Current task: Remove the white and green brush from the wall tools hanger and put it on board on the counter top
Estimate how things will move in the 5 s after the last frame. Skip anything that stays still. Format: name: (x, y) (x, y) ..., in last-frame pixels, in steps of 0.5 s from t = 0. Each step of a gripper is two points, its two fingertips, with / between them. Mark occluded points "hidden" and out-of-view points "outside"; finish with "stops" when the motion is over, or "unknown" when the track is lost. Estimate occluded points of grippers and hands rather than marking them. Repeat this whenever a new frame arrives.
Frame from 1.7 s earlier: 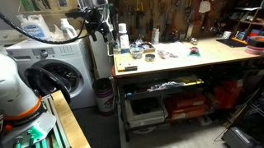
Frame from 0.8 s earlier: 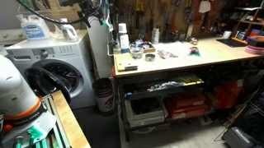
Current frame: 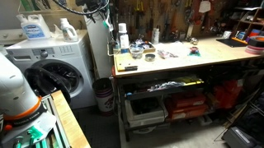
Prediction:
gripper: (107, 18)/(96, 23) (107, 15)/(96, 19) (108, 10)/(99, 14) (110, 10)/(100, 14) (110, 10)/(102, 13) (111, 9)/(103, 12) (111, 9)/(105, 11) (110, 9)/(106, 10) stops

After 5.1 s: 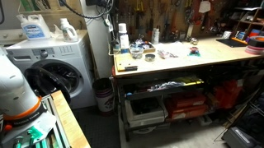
white and green brush: (108, 14) (107, 11) (106, 10) (105, 10) (104, 9) (102, 8) (101, 9) (100, 11) (102, 15) (105, 18) (113, 25)
gripper: (109, 8)/(107, 9) (108, 5)/(105, 5) (107, 4)/(104, 4) (106, 4)/(103, 5) (105, 3)/(102, 4) (103, 1)/(100, 1) (100, 2)/(98, 3) (99, 8)/(97, 8) (105, 17)/(103, 16) (107, 18)/(105, 18) (116, 27)/(115, 26)

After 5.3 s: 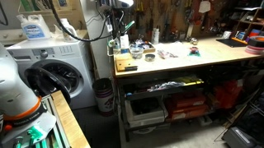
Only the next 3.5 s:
white and green brush: (121, 34) (124, 47) (125, 51) (126, 54) (129, 56) (130, 58) stops
gripper: (123, 36)/(122, 35) (125, 49)/(124, 48) (123, 55)/(123, 54) (126, 57)/(126, 56) (133, 59)/(132, 58) (133, 61)/(132, 59) (135, 56)/(133, 52) (135, 32)/(130, 29)

